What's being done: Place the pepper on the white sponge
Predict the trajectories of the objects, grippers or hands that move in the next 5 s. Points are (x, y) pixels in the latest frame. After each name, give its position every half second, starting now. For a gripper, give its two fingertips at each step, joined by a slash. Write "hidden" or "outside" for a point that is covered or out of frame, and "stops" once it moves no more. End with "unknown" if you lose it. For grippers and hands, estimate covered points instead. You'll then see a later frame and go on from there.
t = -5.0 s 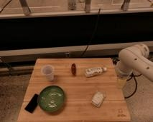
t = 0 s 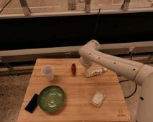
robot's right gripper: (88, 75)/(79, 64) (86, 75)/(76, 64) (84, 75)/(73, 65) (82, 76)/(70, 67) (81, 77)/(70, 69) (81, 78)/(70, 70) (82, 78)/(71, 71) (82, 79)/(71, 71) (82, 78)/(72, 72) (82, 79)/(72, 71) (81, 77)/(75, 73)

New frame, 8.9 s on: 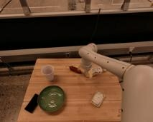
dark red pepper: (76, 70) (76, 70) (76, 70) (76, 70) (76, 70) (76, 70) (76, 70) (76, 72) (77, 73) (77, 74) (79, 75)
robot's right gripper: (89, 78)/(78, 70) (85, 77)/(73, 70) (81, 75)/(68, 71) (81, 72)/(68, 68) (81, 70)/(68, 67) (82, 69)/(69, 67) (83, 70)/(69, 69) (81, 71)/(71, 71) (77, 72)/(74, 72) (76, 72)/(75, 72) (77, 73)/(77, 73)

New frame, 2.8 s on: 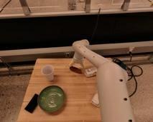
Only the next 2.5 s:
dark red pepper: (76, 70) (76, 71) (77, 72) (77, 74) (78, 74) (79, 75)
robot's right gripper: (83, 69)/(69, 68) (82, 70)/(69, 70) (78, 72)/(73, 72) (76, 72)/(75, 72) (77, 73)/(76, 73) (79, 74)/(78, 74)

